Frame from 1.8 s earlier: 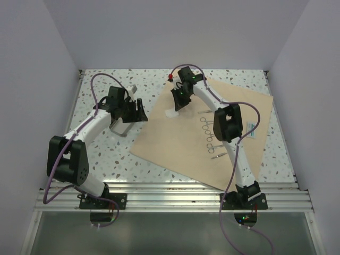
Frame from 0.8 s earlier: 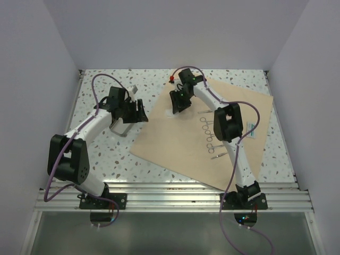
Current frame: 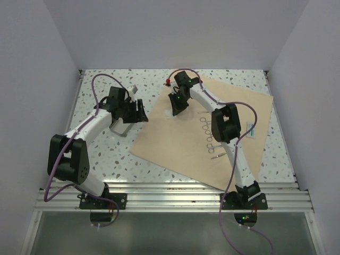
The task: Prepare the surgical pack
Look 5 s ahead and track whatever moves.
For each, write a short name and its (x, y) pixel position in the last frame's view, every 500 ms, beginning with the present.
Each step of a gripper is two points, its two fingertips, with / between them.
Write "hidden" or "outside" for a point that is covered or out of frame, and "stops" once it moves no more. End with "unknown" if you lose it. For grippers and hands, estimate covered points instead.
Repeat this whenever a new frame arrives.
white gauze pad: (171, 113) (173, 115) (175, 135) (177, 154) (178, 159) (178, 159) (150, 135) (131, 121) (130, 113) stops
left gripper: (148, 121)/(142, 118) (151, 120)/(144, 120) (161, 131)/(157, 135) (172, 142)/(169, 151) (178, 150)/(176, 159) (179, 155)/(178, 159) (151, 133)/(150, 135) (131, 119)/(130, 120) (130, 108)/(128, 110) (133, 111)/(131, 112) (133, 112)/(128, 112)
right gripper: (173, 116)/(175, 115) (174, 115)/(176, 114) (178, 134)/(180, 134) (181, 152)/(184, 154) (182, 158)/(184, 159) (182, 158)/(186, 159) (186, 150)/(199, 146) (186, 146)/(203, 141) stops

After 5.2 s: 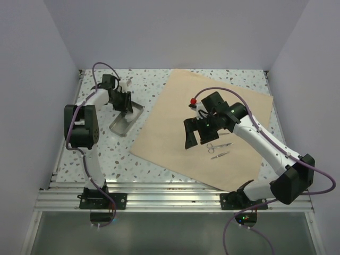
white and teal packet: hidden (251, 130) hidden hidden (251, 130) (251, 130) (251, 130) (253, 131) (250, 128) (199, 111) (184, 115)
left gripper: (133, 112)/(126, 112) (129, 98)/(120, 99) (161, 122)/(155, 122) (172, 125)/(164, 126) (174, 126)/(165, 126) (174, 126)/(165, 127) (174, 126)/(165, 127) (173, 126)/(165, 127) (174, 127)/(166, 127) (175, 121)/(169, 122) (172, 118)/(170, 124)
right gripper: (185, 149)/(202, 144) (200, 138)/(217, 141) (217, 142)/(230, 153) (232, 127)/(246, 138) (242, 118)/(254, 122) (243, 125)/(253, 127) (246, 130)/(254, 130) (250, 131)/(252, 130) (247, 127)/(249, 127) (198, 111)/(200, 113) (184, 116)/(186, 118)

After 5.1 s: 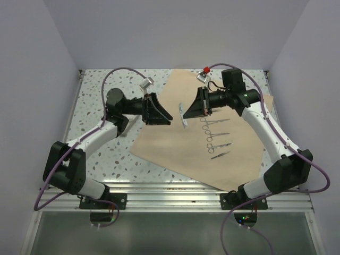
white and teal packet: (183, 115) (181, 115) (181, 115) (181, 117) (183, 120) (186, 134) (189, 138) (188, 142) (188, 143) (164, 137) (132, 114)
left gripper: (172, 118)/(170, 124) (176, 115)/(174, 122) (179, 115)/(178, 120) (179, 116)/(177, 119) (178, 92)/(172, 95) (178, 116)/(168, 121) (180, 128)/(170, 133) (183, 129)/(174, 135) (184, 134)/(181, 138) (159, 130)/(158, 132) (128, 112)/(126, 114)
right gripper: (183, 116)/(184, 118) (182, 116)/(183, 118) (181, 116)/(182, 118) (181, 118)/(182, 120) (182, 122)/(184, 124) (186, 136)/(188, 138) (188, 142)/(191, 143) (188, 146)/(192, 147) (188, 147)/(193, 149) (187, 153)/(198, 146) (183, 153)/(196, 148)

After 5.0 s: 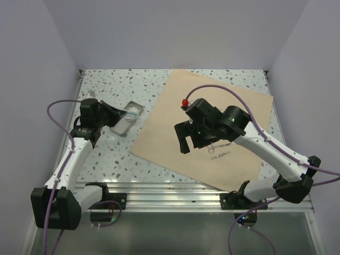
white and teal packet: (130, 113) (124, 113) (120, 113) (122, 119) (123, 123) (123, 125) (123, 125) (123, 125) (123, 125) (123, 125) hidden
short steel tweezers: (220, 155) (220, 155) (220, 155) (220, 155) (220, 155) (220, 155) (220, 155) (220, 155) (220, 155) (218, 150) (213, 135)
left gripper: (126, 112)/(125, 113) (121, 113)/(120, 115) (116, 113)/(115, 115) (117, 119)/(117, 121) (119, 120)/(117, 126) (118, 113)/(109, 132) (136, 105)/(121, 116) (158, 114)/(145, 119) (174, 121)/(165, 123) (182, 123)/(173, 124) (194, 126)/(186, 126)
right gripper: (183, 154)/(196, 148) (185, 157)/(199, 151) (189, 156)/(203, 150) (190, 157)/(205, 150) (191, 157)/(206, 150) (190, 156)/(205, 149) (201, 139)/(221, 141) (210, 142)/(224, 148) (216, 148)/(225, 154) (218, 147)/(220, 149) (213, 131)/(215, 133)

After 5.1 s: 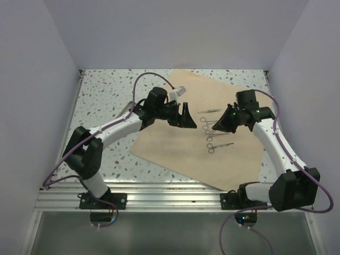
short steel tweezers: (212, 132) (199, 128) (195, 125) (182, 121) (159, 121) (135, 122) (127, 124) stops
short ring-handled forceps: (216, 135) (216, 135) (216, 135) (216, 135) (216, 135) (216, 135) (216, 135) (216, 135) (215, 135) (209, 132) (202, 130)
left gripper: (197, 126)/(189, 127) (201, 126)/(196, 128) (198, 130)/(195, 131) (184, 127)/(181, 128) (160, 125)/(158, 125) (137, 122)/(135, 123) (136, 123)/(128, 121) (157, 117)/(149, 115) (162, 116)/(154, 114) (177, 116)/(169, 115) (192, 115)/(184, 116)
right gripper: (212, 128)/(214, 130) (199, 123)/(201, 125) (196, 118)/(200, 121) (193, 114)/(206, 123) (196, 119)/(211, 127) (200, 123)/(216, 131) (210, 130)/(224, 139) (218, 129)/(225, 136) (219, 129)/(224, 134) (213, 126)/(216, 128) (206, 122)/(208, 123)

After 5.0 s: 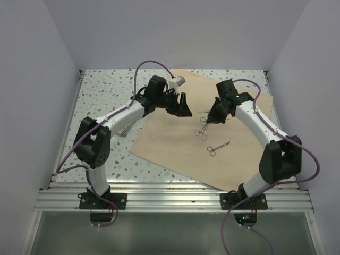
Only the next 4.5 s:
short ring-handled forceps: (202, 130) (196, 125) hidden hidden (123, 118) (122, 118) stops
left gripper: (192, 115)/(183, 116) (198, 123)/(194, 124) (167, 120)/(164, 121) (138, 118)/(136, 117) (133, 120)/(130, 119) (133, 122)/(125, 120) (143, 109)/(134, 108) (155, 108)/(146, 108) (161, 108)/(153, 108) (168, 108)/(159, 108)
right gripper: (206, 122)/(208, 123) (199, 115)/(201, 117) (197, 111)/(204, 115) (197, 111)/(208, 117) (201, 115)/(212, 121) (204, 115)/(215, 122) (209, 120)/(217, 126) (215, 119)/(221, 124) (216, 120)/(220, 123) (216, 122)/(219, 123)

